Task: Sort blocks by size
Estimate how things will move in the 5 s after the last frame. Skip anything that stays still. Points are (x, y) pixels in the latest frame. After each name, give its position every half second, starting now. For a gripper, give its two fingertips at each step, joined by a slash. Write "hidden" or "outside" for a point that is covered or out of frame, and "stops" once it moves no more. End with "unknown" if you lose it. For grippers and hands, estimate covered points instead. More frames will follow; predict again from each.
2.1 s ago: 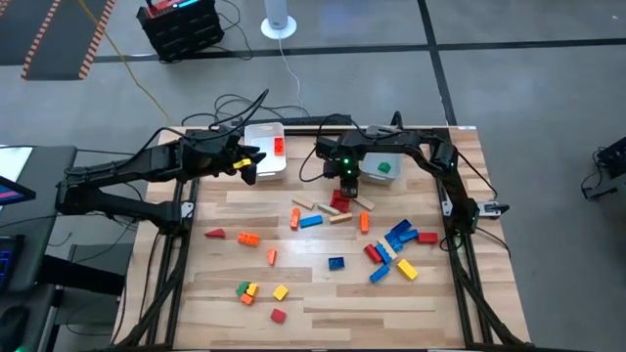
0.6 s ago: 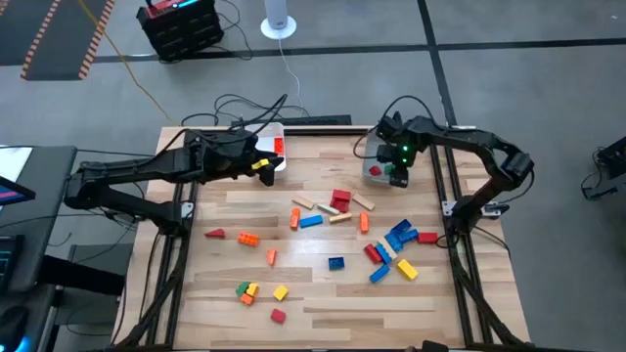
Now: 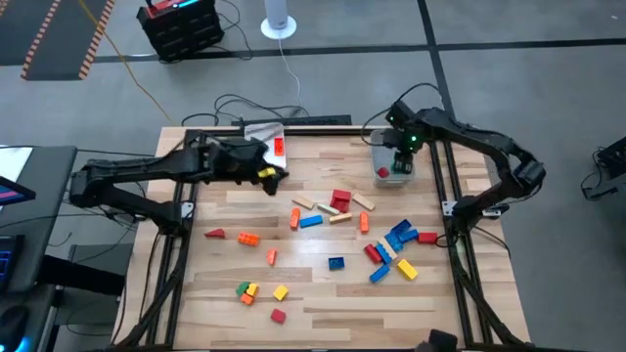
long orange brick: (294, 219) hidden (294, 219) (294, 219) hidden hidden hidden hidden (265, 171) stops
robot's left gripper: (284, 171)/(289, 176) (291, 220)/(297, 222) (286, 214)/(295, 216) (287, 207)/(300, 212) (291, 214)/(299, 218) (290, 198)/(294, 200) (264, 156)/(269, 157) (265, 151)/(277, 155) (281, 158)/(292, 164) (274, 151)/(286, 158) (270, 154)/(281, 161)
robot's right gripper: (396, 160)/(399, 150) (376, 171)/(379, 161) (371, 171)/(374, 160) (366, 167)/(369, 156) (366, 166)/(370, 156) (366, 165)/(370, 155) (354, 155)/(359, 146) (347, 187)/(349, 177) (344, 204)/(345, 194) (341, 199)/(342, 185) (343, 206)/(344, 193)

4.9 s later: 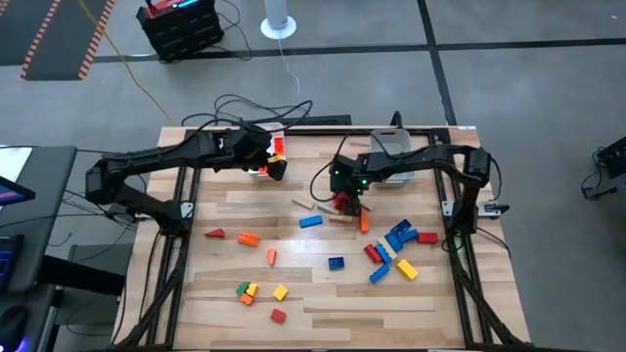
red block: (341, 197) (341, 196) (332, 188) (323, 181) (317, 177) (316, 178) (286, 165) hidden hidden hidden hidden
robot's left gripper: (270, 154)/(282, 160) (271, 154)/(282, 161) (288, 150)/(297, 161) (305, 162)/(310, 177) (315, 171)/(319, 186) (315, 174)/(318, 182) (283, 161)/(288, 167) (263, 157)/(273, 166) (260, 152)/(273, 162) stops
robot's right gripper: (343, 206)/(344, 193) (344, 201)/(344, 194) (328, 175)/(329, 167) (321, 177)/(320, 167) (319, 185)/(318, 175) (319, 188)/(318, 173) (333, 161)/(336, 144) (338, 174)/(340, 158) (350, 209)/(347, 194) stops

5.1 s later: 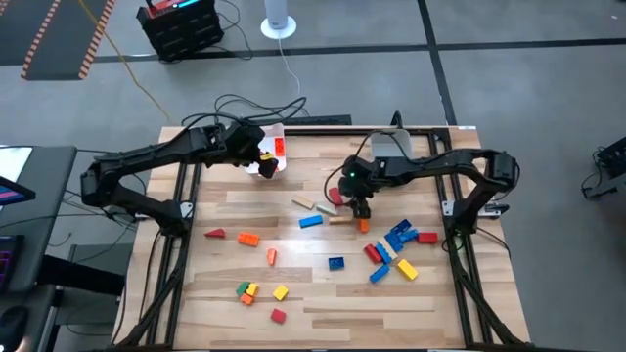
red arch block: (335, 197) (335, 196) hidden hidden hidden (338, 151) (323, 156) (309, 169) (298, 188) stops
robot's left gripper: (260, 149)/(274, 158) (260, 149)/(274, 158) (261, 153)/(273, 165) (257, 153)/(267, 166) (256, 152)/(266, 166) (259, 151)/(270, 164) (272, 151)/(282, 164) (286, 164)/(286, 184) (296, 174)/(290, 195) (304, 180)/(299, 198) (312, 190)/(309, 202)
robot's right gripper: (345, 206)/(344, 193) (336, 195)/(342, 184) (330, 201)/(339, 192) (334, 202)/(344, 194) (336, 199)/(341, 194) (335, 166)/(340, 160) (333, 160)/(336, 154) (298, 182)/(299, 176) (299, 197)/(298, 192) (305, 202)/(302, 199) (309, 203)/(306, 201)

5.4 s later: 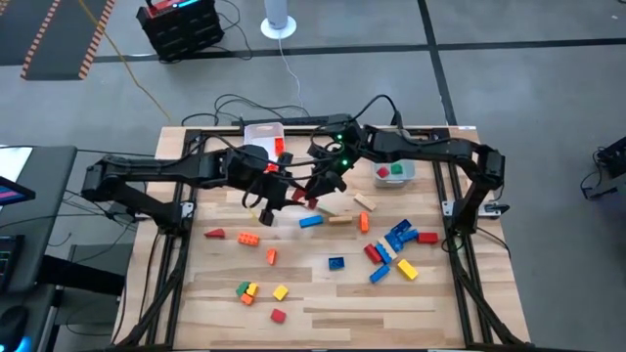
red arch block: (299, 194) (281, 176) (262, 158) (259, 155) (259, 155) (260, 155) hidden (259, 154) stops
pale wooden plank: (328, 209) (328, 209) (328, 209) hidden hidden hidden (303, 160) (295, 155) (289, 156) hidden hidden
long blue block: (311, 221) (311, 221) (311, 221) (308, 217) (303, 213) (299, 208) stops
robot's left gripper: (306, 190)/(303, 200) (266, 158)/(268, 166) (255, 150)/(262, 160) (251, 148)/(261, 158) (240, 142)/(250, 153) (245, 147)/(255, 157) (286, 156)/(292, 168) (304, 162)/(308, 175) (304, 165)/(305, 168) (278, 153)/(280, 155) (266, 162)/(273, 167)
robot's right gripper: (305, 197)/(303, 192) (314, 172)/(319, 167) (328, 203)/(331, 191) (321, 214)/(324, 202) (321, 215)/(324, 205) (325, 197)/(326, 194) (300, 158)/(301, 154) (288, 158)/(288, 154) (285, 161)/(285, 156) (306, 157)/(310, 146) (313, 186)/(316, 174)

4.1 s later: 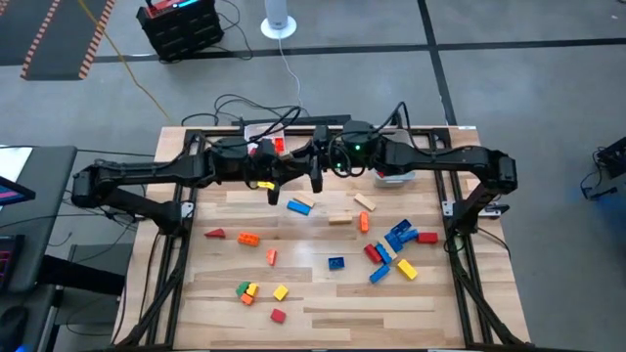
pale wooden plank: (289, 156) hidden hidden (276, 160) (276, 160) (276, 160) hidden hidden hidden hidden (276, 160)
wooden plank: (340, 220) (340, 220) (340, 220) (340, 220) (340, 221) (340, 222) hidden (302, 178) (298, 175) (274, 163) hidden
robot's left gripper: (301, 163)/(302, 166) (273, 157)/(274, 159) (266, 162)/(275, 167) (268, 157)/(275, 166) (265, 157)/(272, 165) (263, 160)/(270, 168) (284, 171)/(287, 183) (294, 168)/(296, 182) (296, 167)/(297, 174) (277, 155)/(278, 158) (261, 156)/(268, 163)
robot's right gripper: (285, 161)/(286, 155) (307, 158)/(311, 147) (316, 189)/(319, 177) (336, 215)/(336, 202) (340, 228)/(340, 216) (345, 227)/(345, 221) (328, 203)/(328, 199) (307, 185)/(307, 181) (300, 183)/(301, 178) (311, 182)/(314, 171) (324, 193)/(328, 181)

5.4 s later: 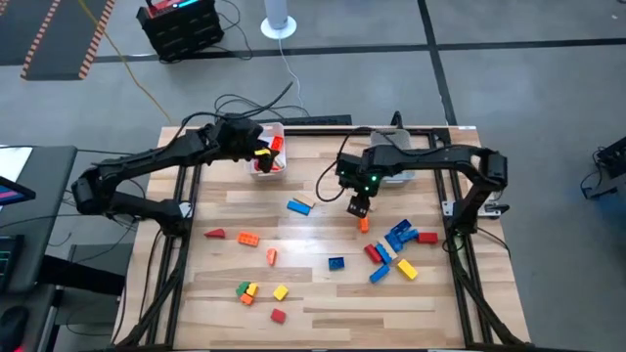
wooden plank: (364, 202) (364, 202) (362, 199) (363, 198) (363, 198) (363, 198) (361, 197) hidden (294, 156) (284, 151) (279, 148)
robot's left gripper: (269, 144)/(279, 152) (268, 141)/(276, 152) (263, 145)/(270, 157) (263, 144)/(271, 155) (262, 145)/(271, 155) (262, 147)/(270, 158) (261, 149)/(268, 161) (265, 152)/(272, 164) (284, 158)/(289, 170) (289, 150)/(294, 163) (293, 147)/(295, 154)
robot's right gripper: (357, 208)/(362, 198) (358, 212)/(365, 203) (347, 211)/(353, 201) (357, 190)/(363, 180) (359, 191)/(365, 181) (357, 198)/(362, 189) (357, 202)/(359, 199) (317, 170)/(319, 167) (287, 152)/(287, 148) (280, 145)/(280, 140) (278, 146)/(278, 140)

